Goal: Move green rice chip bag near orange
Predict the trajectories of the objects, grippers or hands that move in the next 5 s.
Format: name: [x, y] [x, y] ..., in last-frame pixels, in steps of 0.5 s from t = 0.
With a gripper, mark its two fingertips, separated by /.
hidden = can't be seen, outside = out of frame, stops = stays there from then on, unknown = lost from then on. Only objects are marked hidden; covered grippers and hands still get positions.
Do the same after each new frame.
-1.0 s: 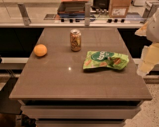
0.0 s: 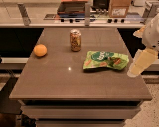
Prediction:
green rice chip bag: [106, 60] [106, 60] [106, 60] [106, 60] [106, 60] [106, 60] [106, 60] [105, 60] [105, 58] [105, 56] [102, 57]
robot gripper: [130, 75]/[134, 34] [121, 77]/[127, 37] [112, 79]/[119, 42] [111, 76]/[119, 41] [110, 73]/[120, 41] [110, 71]/[120, 41] [109, 70]/[119, 44] [108, 69]/[116, 49] [108, 66]/[114, 52] [109, 62]/[114, 49] [106, 63]/[111, 50]

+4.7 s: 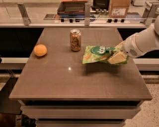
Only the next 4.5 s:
green rice chip bag: [105, 55] [101, 58] [95, 58] [88, 57] [81, 56] [69, 57] [61, 57] [54, 54] [50, 54] [47, 55]
robot gripper: [109, 61]/[114, 49] [104, 64]/[110, 51] [98, 65]/[105, 51] [92, 65]/[100, 51] [85, 64]/[94, 51] [74, 66]/[83, 53] [66, 65]/[74, 52] [61, 62]/[69, 49] [56, 62]/[64, 49] [53, 62]/[61, 50]

